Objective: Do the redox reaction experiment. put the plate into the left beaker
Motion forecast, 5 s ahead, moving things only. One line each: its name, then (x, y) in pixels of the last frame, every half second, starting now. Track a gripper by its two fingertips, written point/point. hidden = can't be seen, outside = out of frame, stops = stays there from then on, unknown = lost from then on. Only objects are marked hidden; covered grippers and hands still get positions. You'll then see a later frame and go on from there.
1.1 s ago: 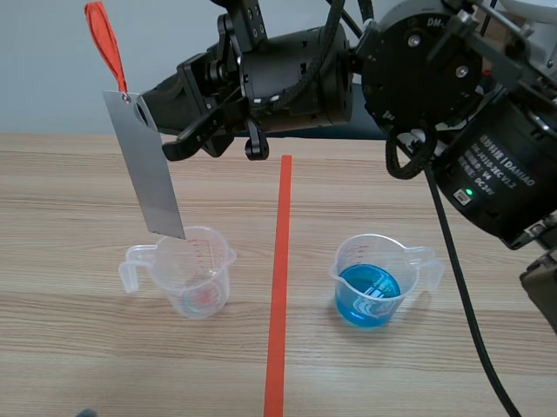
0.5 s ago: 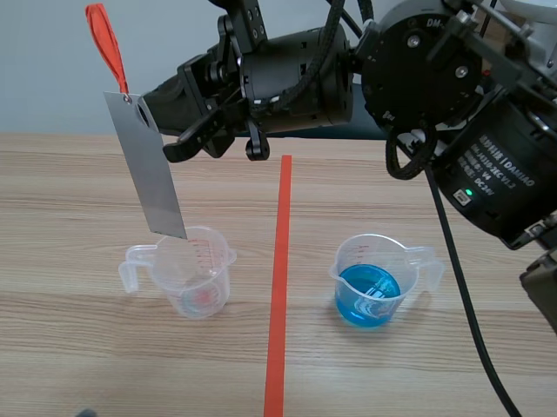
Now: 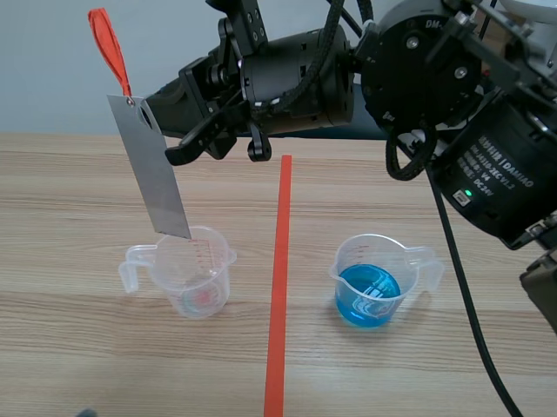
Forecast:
metal plate with red ribbon: (149, 165) (160, 185) (175, 195) (177, 218) (177, 237) (172, 248) (173, 260) (169, 270) (168, 274) stops
robot's right gripper: (151, 110)/(152, 110) (160, 136)/(161, 136) (180, 152)/(180, 152) (182, 193)/(182, 193) (178, 197)/(178, 196) (171, 219)/(171, 218) (157, 248)/(189, 198) (156, 257)/(198, 189) stops

